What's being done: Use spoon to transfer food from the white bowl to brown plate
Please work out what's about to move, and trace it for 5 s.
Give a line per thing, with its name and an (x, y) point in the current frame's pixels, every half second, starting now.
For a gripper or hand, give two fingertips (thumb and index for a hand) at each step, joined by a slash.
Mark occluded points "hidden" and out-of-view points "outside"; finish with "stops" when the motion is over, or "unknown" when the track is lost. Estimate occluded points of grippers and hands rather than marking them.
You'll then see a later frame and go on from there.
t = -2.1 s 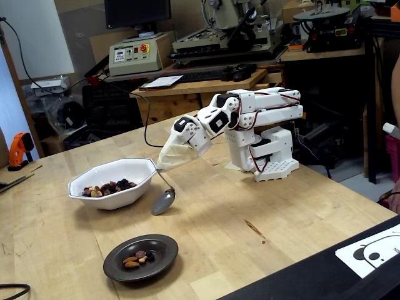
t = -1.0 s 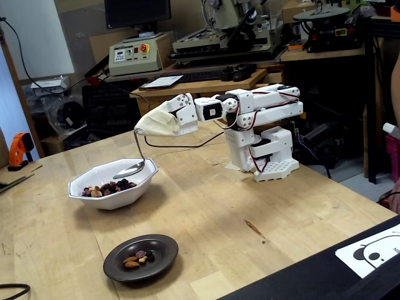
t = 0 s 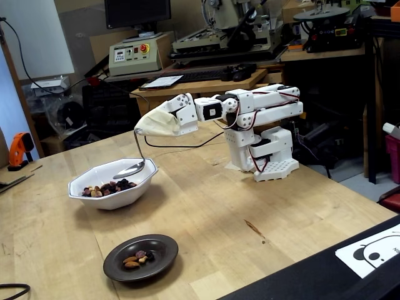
metal spoon: (133, 163) (133, 163) (133, 163) (133, 163) (132, 160) (127, 145) (115, 132) (93, 119) (90, 122) (102, 128) (113, 127)
taped white gripper: (135, 128)/(137, 133) (135, 128)/(137, 133) (135, 128)/(137, 133) (135, 128)/(137, 133) (134, 125)/(136, 130) (132, 111)/(134, 116) (121, 96)/(123, 102) (100, 82)/(102, 88) (92, 88)/(94, 94) (100, 99)/(102, 104) (109, 102)/(110, 107)
human hand: outside outside (344, 68)/(351, 80) (273, 20)/(282, 26) (200, 13)/(208, 14) outside outside outside outside outside outside

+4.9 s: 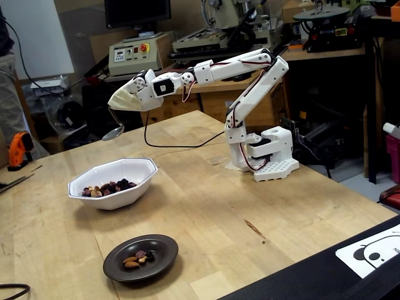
metal spoon: (114, 128) (110, 124) (121, 134) (119, 140) (121, 144) (128, 159) (129, 171) (121, 176) (113, 181) (107, 185) (107, 185)
taped white gripper: (109, 103)/(111, 107) (107, 99)/(109, 104) (122, 109)/(124, 113) (123, 114)/(125, 119) (123, 120)/(125, 124) (126, 134)/(128, 139) (129, 149)/(131, 154) (120, 156)/(122, 160) (110, 163)/(113, 167) (104, 169)/(106, 172) (106, 172)/(110, 175)

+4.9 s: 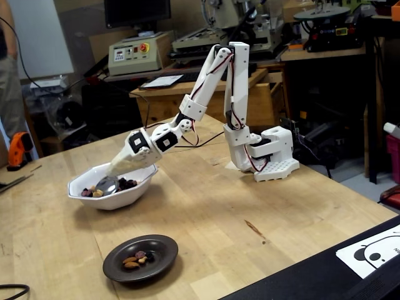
metal spoon: (107, 186) (106, 183) (107, 181) (110, 186) (109, 193) (111, 195) (111, 197) (108, 195) (95, 182) (83, 166) (83, 154)
white octagonal bowl: (112, 183) (112, 183) (112, 183) (112, 183) (109, 188) (107, 191) (107, 194) stops
portion of nuts and dried fruit: (102, 193) (102, 193) (102, 193) (102, 194) (100, 199) (100, 203) (100, 205) (98, 204) (85, 191) (75, 174) (77, 161)
taped white gripper: (106, 172)/(109, 175) (107, 174)/(111, 177) (109, 176)/(112, 178) (111, 177)/(114, 180) (110, 178)/(113, 181) (107, 175)/(110, 179) (105, 174)/(108, 178) (102, 170)/(104, 174) (94, 154)/(96, 159) (87, 135)/(89, 141) (88, 122)/(90, 128)

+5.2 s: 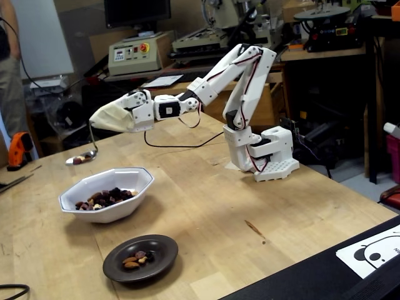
metal spoon: (85, 152) (91, 148) (104, 159) (120, 168) (138, 177) (151, 194) (159, 208) (156, 207) (155, 212) (153, 220) (147, 220)
portion of nuts and dried fruit: (81, 159) (88, 154) (101, 165) (119, 175) (137, 185) (150, 203) (159, 216) (156, 215) (153, 222) (150, 231) (144, 231)
taped white gripper: (90, 120)/(92, 126) (97, 114)/(99, 119) (111, 122)/(113, 128) (128, 128)/(130, 134) (145, 135)/(148, 140) (156, 154)/(159, 159) (164, 170)/(167, 174) (162, 170)/(165, 174) (159, 176)/(162, 181) (156, 186)/(160, 190) (154, 187)/(157, 191)

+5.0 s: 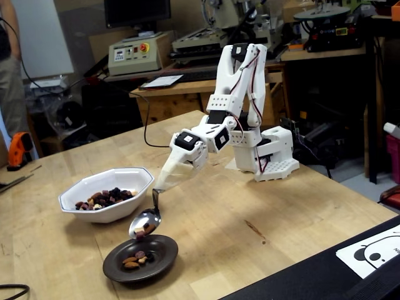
metal spoon: (147, 220) (136, 213) (126, 200) (117, 187) (101, 170) (78, 141) (90, 131) (108, 134) (116, 136) (113, 138) (115, 148)
portion of nuts and dried fruit: (144, 231) (144, 248) (144, 252) stops
taped white gripper: (154, 187)/(157, 191) (152, 186)/(155, 190) (140, 170)/(143, 174) (125, 149)/(128, 154) (104, 128)/(107, 133) (80, 105)/(82, 111) (93, 97)/(95, 102) (111, 103)/(113, 108) (116, 107)/(118, 113) (116, 110)/(118, 116) (119, 120)/(120, 125)

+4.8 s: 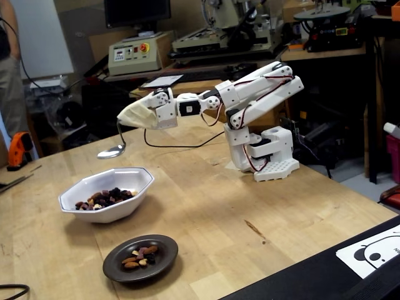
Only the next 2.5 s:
metal spoon: (114, 147) (117, 150) (119, 162) (115, 161) (110, 157) (103, 138)
taped white gripper: (118, 117)/(119, 122) (120, 124)/(122, 129) (117, 139)/(119, 143) (112, 137)/(114, 142) (108, 132)/(110, 136) (107, 108)/(109, 113)

